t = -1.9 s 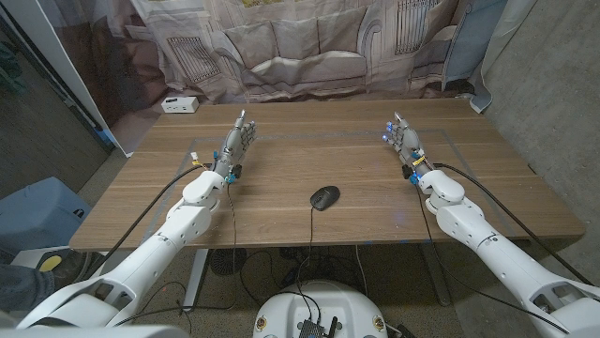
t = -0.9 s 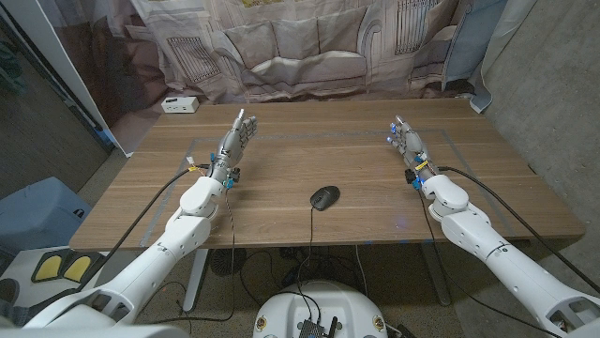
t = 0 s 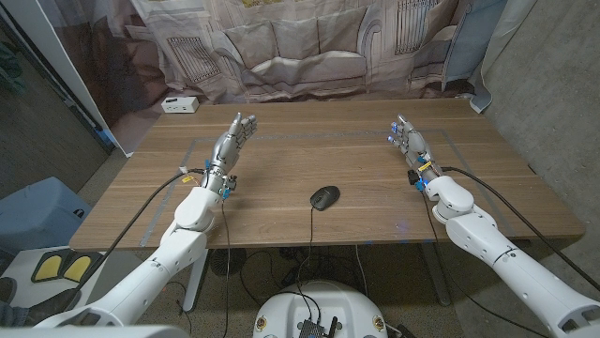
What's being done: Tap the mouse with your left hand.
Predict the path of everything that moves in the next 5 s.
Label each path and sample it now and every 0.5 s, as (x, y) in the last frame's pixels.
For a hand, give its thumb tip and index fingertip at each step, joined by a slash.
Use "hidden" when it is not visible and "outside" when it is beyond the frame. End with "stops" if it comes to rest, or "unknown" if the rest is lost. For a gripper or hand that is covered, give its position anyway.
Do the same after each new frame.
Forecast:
left robot hand: (240, 114)/(253, 116) (242, 116)/(257, 119) (247, 123)/(260, 124) (247, 128)/(261, 128) (250, 135)/(263, 133) (256, 143)/(267, 139) (261, 151)/(271, 142) (270, 161)/(276, 147) (281, 171)/(283, 151) (292, 180)/(290, 154) (299, 183)/(293, 154)
right robot hand: (399, 115)/(393, 125) (400, 115)/(394, 124) (400, 116)/(394, 125) (397, 117)/(391, 125) (396, 118)/(389, 125) (397, 119)/(390, 126) (397, 120)/(391, 127) (400, 122)/(394, 129) (406, 126)/(400, 132) (412, 130)/(405, 137) (418, 134)/(411, 141)

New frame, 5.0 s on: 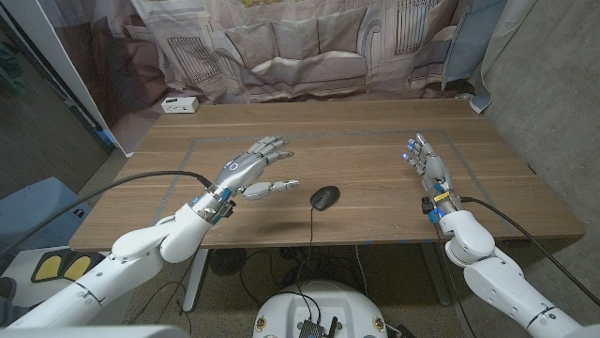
left robot hand: (299, 183)/(293, 154) (303, 184)/(295, 159) (307, 184)/(296, 163) (312, 188)/(298, 168) (317, 192)/(303, 174) (320, 198)/(306, 179) (319, 202)/(306, 183) (316, 206)/(304, 187) (315, 209)/(303, 190) (320, 209)/(307, 192) (322, 209)/(309, 194)
right robot hand: (418, 134)/(411, 141) (419, 134)/(411, 141) (419, 135)/(411, 141) (418, 137)/(410, 143) (420, 139)/(411, 145) (422, 140)/(414, 146) (423, 141)/(415, 147) (423, 141)/(415, 148) (423, 142)/(415, 149) (424, 145)/(416, 151) (425, 146)/(418, 153)

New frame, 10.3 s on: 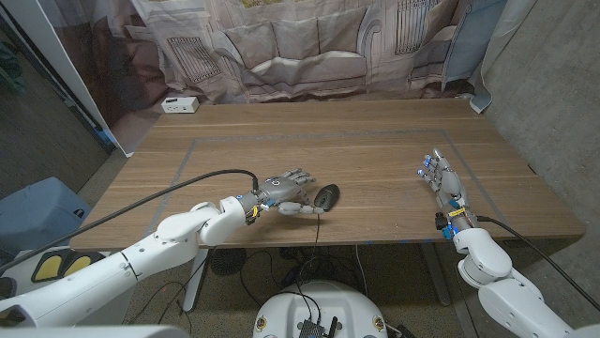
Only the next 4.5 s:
left robot hand: (323, 211)/(309, 204) (322, 203)/(308, 193) (321, 199)/(314, 177) (318, 193)/(313, 167) (315, 184)/(308, 159) (307, 169)/(298, 148) (298, 154)/(288, 138) (288, 140)/(280, 128) (280, 127)/(275, 122) (272, 115)/(268, 118)
right robot hand: (436, 149)/(427, 157) (437, 148)/(428, 156) (438, 148)/(429, 156) (437, 148)/(428, 155) (436, 147)/(427, 154) (434, 144)/(423, 150) (431, 139)/(420, 146) (429, 134)/(416, 141) (427, 129)/(414, 136) (425, 121)/(411, 129)

